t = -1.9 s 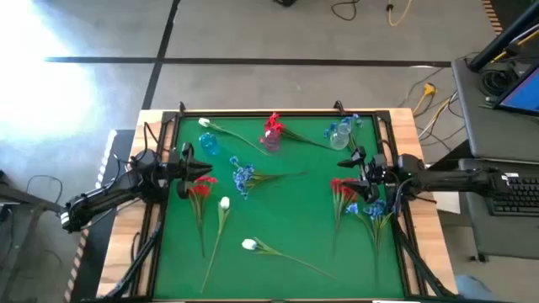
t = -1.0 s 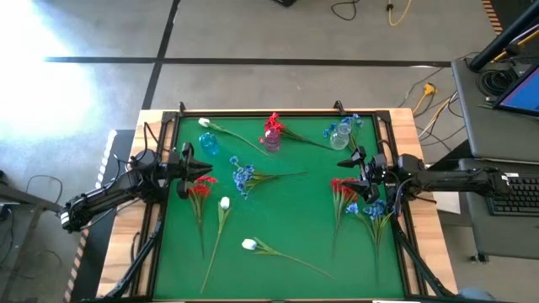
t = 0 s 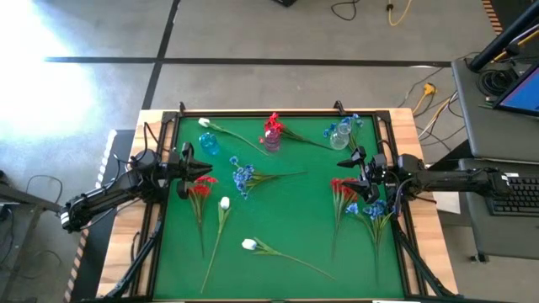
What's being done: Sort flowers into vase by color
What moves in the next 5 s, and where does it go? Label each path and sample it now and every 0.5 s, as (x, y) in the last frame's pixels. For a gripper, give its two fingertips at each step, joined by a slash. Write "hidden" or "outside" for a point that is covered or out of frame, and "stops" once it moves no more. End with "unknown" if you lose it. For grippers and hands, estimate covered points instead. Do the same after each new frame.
robot's left gripper: (212, 168)/(212, 170) (212, 168)/(212, 170) (212, 168)/(212, 170) (212, 168)/(212, 170) (212, 168)/(212, 170) (210, 165)/(209, 166) (205, 152)/(204, 154) (206, 160)/(205, 161) (208, 176)/(208, 176) (213, 212)/(215, 212) (213, 232)/(216, 233)

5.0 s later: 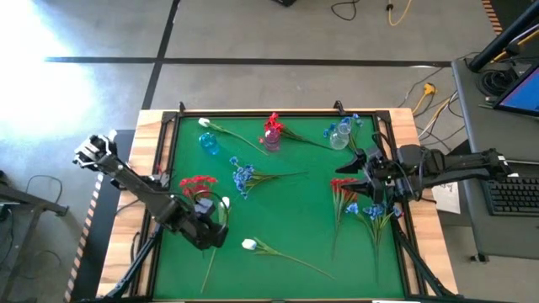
red flower bunch: (199, 205) (199, 205) (199, 205) (199, 205) (199, 205) (199, 204) (200, 204) (207, 197) (214, 190) (231, 166) (247, 134)
robot's left gripper: (213, 232)/(216, 233) (217, 233)/(225, 240) (214, 235)/(222, 241) (200, 230)/(210, 236) (195, 221)/(205, 226) (195, 217)/(204, 220) (197, 212)/(206, 214) (200, 214)/(201, 215) (202, 210)/(202, 210) (226, 178)/(226, 178) (250, 143)/(250, 143)
robot's right gripper: (340, 187)/(335, 173) (341, 186)/(335, 172) (340, 186)/(334, 174) (331, 177)/(331, 164) (331, 177)/(331, 164) (331, 178)/(331, 164) (331, 178)/(331, 164) (331, 178)/(331, 164) (331, 178)/(331, 164) (331, 176)/(331, 162) (331, 173)/(332, 158)

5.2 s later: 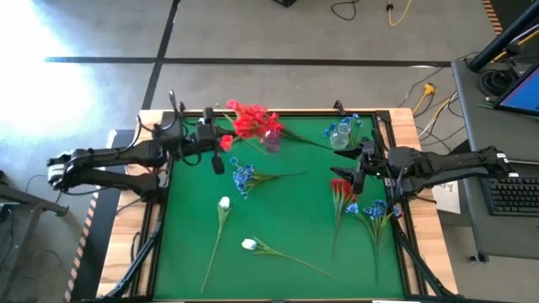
red flower bunch: (241, 125) (235, 123) (229, 121) (223, 116) (217, 117) (201, 106) (204, 106) (200, 105) (197, 108) (197, 112) (199, 113)
robot's left gripper: (243, 134)/(243, 134) (227, 128)/(227, 128) (231, 129)/(231, 129) (221, 116)/(221, 116) (218, 126)/(218, 126) (204, 113)/(204, 113) (205, 116)/(205, 116) (203, 115)/(203, 115) (201, 119)/(201, 119) (200, 119)/(202, 121) (200, 121)/(206, 127)
robot's right gripper: (330, 167)/(333, 152) (331, 152)/(339, 139) (332, 147)/(341, 132) (334, 141)/(345, 127) (333, 143)/(343, 129) (330, 142)/(340, 129) (325, 144)/(335, 130) stops

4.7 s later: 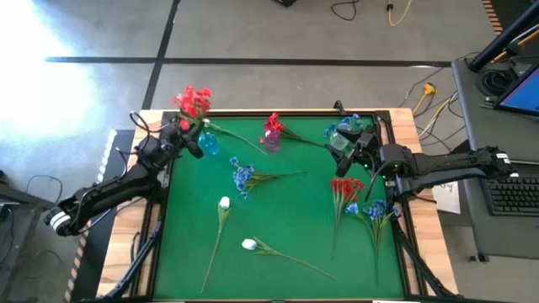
blue flower bunch: (259, 177) (259, 177) (259, 177) (259, 177) (259, 177) (259, 177) (259, 177) (259, 178) (259, 177) (255, 165) (271, 120)
robot's left gripper: (200, 120)/(204, 123) (200, 124)/(207, 129) (203, 131)/(209, 137) (201, 138)/(206, 144) (206, 141)/(209, 150) (207, 140)/(210, 149) (207, 139)/(209, 148) (208, 138)/(211, 146) (210, 134)/(213, 143) (210, 132)/(213, 140) (209, 130)/(212, 138)
robot's right gripper: (325, 144)/(335, 131) (325, 144)/(335, 131) (324, 147)/(332, 134) (322, 151)/(331, 143) (301, 168)/(308, 152) (283, 173)/(287, 156) (268, 184)/(270, 168) (263, 185)/(264, 173) (263, 181)/(263, 180) (260, 168)/(260, 168) (274, 120)/(274, 119)

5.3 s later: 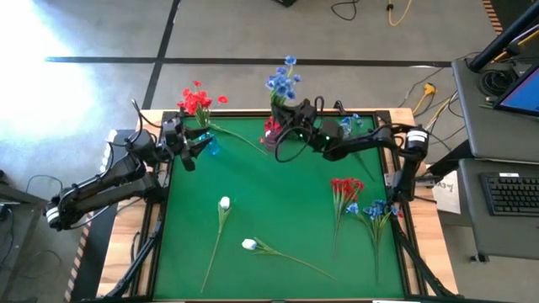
blue flower bunch: (280, 93) (275, 89) (277, 89) (276, 91) (278, 103) (275, 112) (272, 113) stops
robot's left gripper: (209, 130)/(212, 138) (210, 130)/(213, 138) (210, 130)/(213, 139) (212, 131)/(215, 139) (212, 130)/(215, 139) (212, 131)/(215, 139) (217, 130)/(220, 137) (221, 151)/(224, 157) (227, 167)/(229, 175) (231, 169)/(233, 177) (232, 167)/(234, 176)
robot's right gripper: (272, 103)/(272, 102) (268, 96)/(269, 95) (271, 95)/(271, 94) (270, 97)/(270, 96) (269, 102)/(272, 99) (264, 115)/(271, 108) (276, 129)/(285, 119) (291, 144)/(301, 133) (314, 186)/(323, 178) (331, 191)/(341, 181) (307, 167)/(313, 155)

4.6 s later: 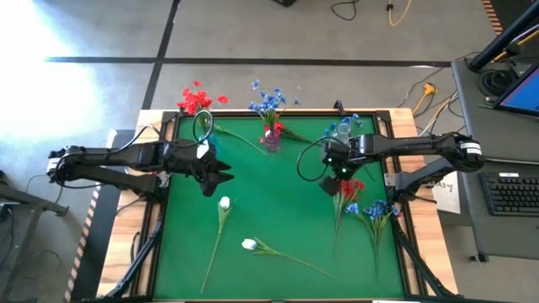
red flower bunch: (289, 133) (289, 133) (289, 133) (289, 133) (290, 133) (290, 134) (293, 133) (299, 130) (299, 128) (298, 126) (302, 142)
robot's left gripper: (231, 169)/(233, 177) (233, 165)/(235, 175) (226, 161)/(228, 172) (218, 157)/(220, 167) (215, 150)/(218, 161) stops
robot's right gripper: (326, 188)/(334, 178) (306, 163)/(312, 150) (299, 152)/(302, 138) (299, 145)/(304, 132) (300, 144)/(304, 134) (300, 143)/(301, 140) (301, 140)/(302, 139) (309, 142)/(310, 141) (309, 146)/(310, 145) (305, 140)/(306, 139) (306, 157)/(307, 156)

